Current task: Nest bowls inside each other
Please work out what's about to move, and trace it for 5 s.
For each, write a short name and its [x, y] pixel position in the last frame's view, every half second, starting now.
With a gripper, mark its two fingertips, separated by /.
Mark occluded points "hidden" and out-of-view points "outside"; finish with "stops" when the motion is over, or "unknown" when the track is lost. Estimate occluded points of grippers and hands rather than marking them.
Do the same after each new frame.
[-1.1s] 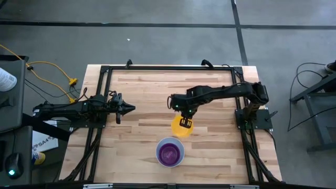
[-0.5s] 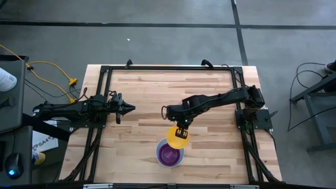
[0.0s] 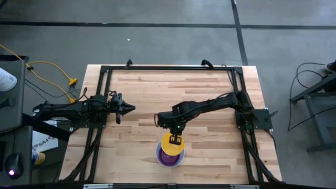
yellow bowl: [172, 144] [172, 152] [170, 154] stops
robot's right gripper: [175, 134]/[175, 134] [174, 141]/[174, 141] [171, 144]/[171, 144] [170, 145]/[170, 145] [169, 146]/[169, 145] [166, 145]/[166, 144] [164, 137]/[164, 136] [160, 116]/[160, 115] [185, 109]/[185, 107] [197, 108]/[197, 107] [202, 108]/[203, 107]

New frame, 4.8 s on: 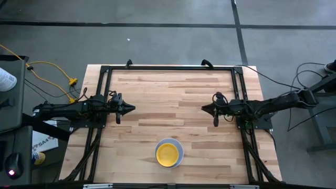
robot's right gripper: [201, 109]/[201, 108] [204, 108]/[204, 107] [206, 109]/[206, 108] [207, 112]/[207, 111] [208, 117]/[208, 116] stops

